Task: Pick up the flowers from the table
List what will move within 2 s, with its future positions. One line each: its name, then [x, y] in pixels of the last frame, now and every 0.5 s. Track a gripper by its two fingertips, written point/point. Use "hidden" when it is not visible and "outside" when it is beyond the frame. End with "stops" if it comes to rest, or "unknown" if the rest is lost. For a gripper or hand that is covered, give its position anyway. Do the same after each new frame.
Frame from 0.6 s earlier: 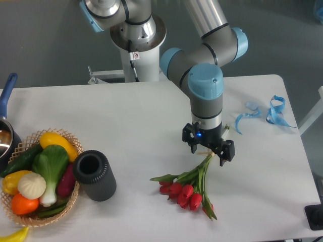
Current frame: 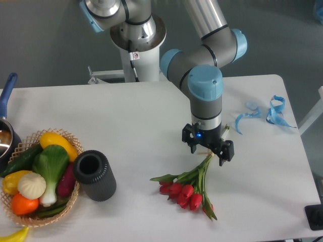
bouquet of red tulips: [192, 181] [192, 181] [192, 181] [192, 181] [202, 174]
gripper: [221, 163]/[195, 151] [221, 167]/[196, 155] [214, 173]/[191, 160] [203, 171]/[202, 171] [210, 163]/[210, 163]

